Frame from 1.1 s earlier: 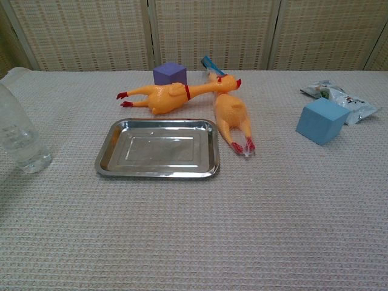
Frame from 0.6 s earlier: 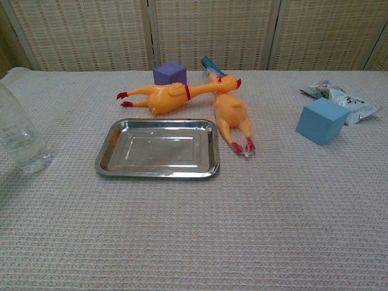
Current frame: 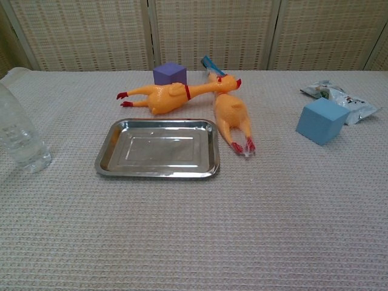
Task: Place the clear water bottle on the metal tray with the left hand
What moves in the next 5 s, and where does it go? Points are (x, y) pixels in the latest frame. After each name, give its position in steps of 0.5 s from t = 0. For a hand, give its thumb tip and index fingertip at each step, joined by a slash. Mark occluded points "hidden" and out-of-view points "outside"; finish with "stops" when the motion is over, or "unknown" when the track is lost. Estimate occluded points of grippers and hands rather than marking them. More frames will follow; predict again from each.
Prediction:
clear water bottle: (15, 129) (15, 128) (16, 126) (18, 125) (17, 124) (7, 106) (10, 95) (13, 88) (11, 78) (28, 81) (42, 60)
left robot hand: outside outside (7, 140)/(6, 98) (20, 133)/(15, 95) (24, 130)/(24, 101) (10, 112)/(12, 87) (10, 99)/(12, 73) (16, 92)/(19, 69) (18, 85)/(20, 63) (37, 93)/(40, 67) (50, 72)/(55, 45)

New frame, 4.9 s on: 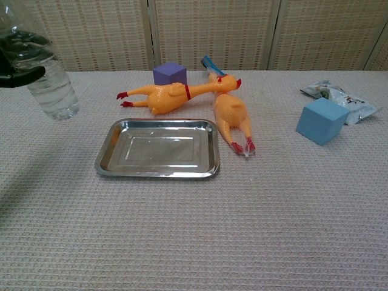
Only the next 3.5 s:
clear water bottle: (36, 58) (76, 74) (115, 91) (132, 112) (129, 111) (122, 111) stops
left robot hand: (44, 70)/(50, 42) (86, 90)/(92, 63) (123, 108)/(129, 81) (141, 128)/(144, 96) (138, 128)/(136, 87) (129, 125)/(128, 88) (123, 134)/(125, 92) (90, 138)/(95, 95)

